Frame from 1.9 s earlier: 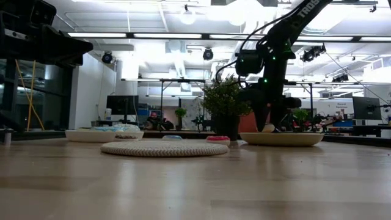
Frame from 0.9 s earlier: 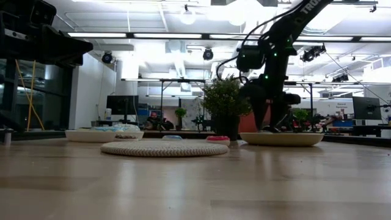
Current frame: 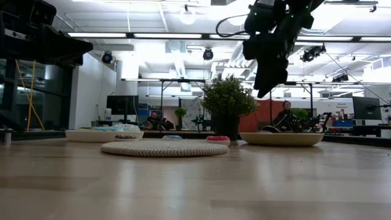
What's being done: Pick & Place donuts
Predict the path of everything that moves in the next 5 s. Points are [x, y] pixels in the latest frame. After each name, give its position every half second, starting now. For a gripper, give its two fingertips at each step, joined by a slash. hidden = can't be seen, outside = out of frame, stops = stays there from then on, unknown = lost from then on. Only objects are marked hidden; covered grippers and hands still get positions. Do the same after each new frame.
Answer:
robot's right gripper: [255, 90]/[258, 98] [256, 88]/[248, 92] [233, 117]/[229, 117] [221, 128]/[223, 128] [218, 134]/[224, 136] [217, 141]/[221, 143] [219, 144]/[216, 142] [220, 145]/[215, 142] [217, 150]/[213, 147] [216, 150]/[213, 148] [218, 147]/[215, 145]

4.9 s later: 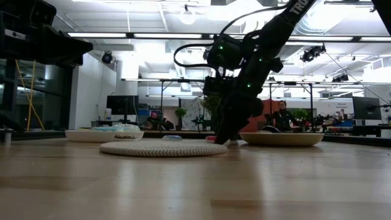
pink frosted donut: [218, 141] [224, 128] [257, 105] [279, 111] [295, 119] [288, 131] [285, 130] [283, 133] hidden hidden hidden
robot's right gripper: [216, 148]/[214, 146] [220, 134]/[220, 134] [254, 108]/[255, 112] [281, 111]/[289, 112] [290, 130]/[300, 128] [281, 136]/[290, 134] [277, 133]/[286, 131] [274, 136]/[285, 134] [272, 133]/[286, 131] [272, 113]/[281, 117] [274, 103]/[267, 107]

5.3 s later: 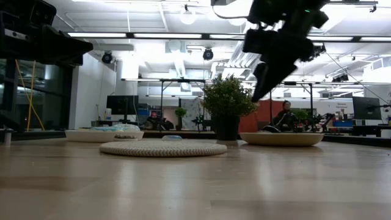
robot's right gripper: [258, 98]/[252, 103] [210, 82]/[208, 90] [172, 91]/[172, 96] [136, 111]/[141, 112] [128, 118]/[134, 117] [126, 121]/[138, 121] [120, 117]/[142, 121] [116, 125]/[138, 124] [114, 130]/[137, 129] [113, 133]/[137, 132] [110, 141]/[135, 139]

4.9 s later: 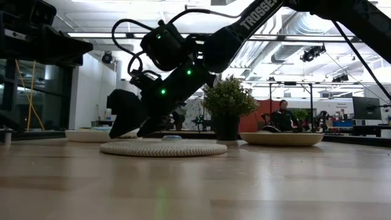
robot's right gripper: [110, 136]/[135, 135] [108, 142]/[134, 142] [110, 143]/[135, 144] [113, 145]/[135, 144] [114, 145]/[135, 144] [114, 145]/[133, 144] [114, 144]/[131, 143] [114, 143]/[131, 142] [113, 142]/[130, 142] [113, 142]/[130, 141] [112, 138]/[126, 138]

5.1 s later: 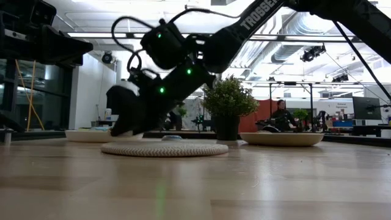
brown drizzled donut: [123, 133] [133, 101] [151, 87] [186, 87] [241, 96] [277, 116] [281, 126] [280, 134] hidden hidden hidden
robot's right gripper: [111, 133]/[125, 134] [123, 100]/[136, 101] [141, 88]/[153, 91] [176, 83]/[186, 90] [236, 92]/[244, 101] [271, 116]/[279, 121] [278, 130]/[287, 131] [271, 143]/[281, 143] [269, 141]/[281, 141] [265, 134]/[280, 134] [261, 102]/[276, 106]

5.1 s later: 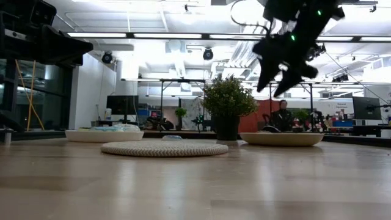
robot's right gripper: [258, 94]/[273, 98] [233, 63]/[239, 70] [212, 77]/[216, 83] [193, 93]/[200, 98] [187, 114]/[196, 114] [171, 125]/[187, 127] [165, 132]/[183, 132] [165, 129]/[186, 131] [162, 129]/[184, 134] [166, 119]/[187, 124] [170, 124]/[191, 125]

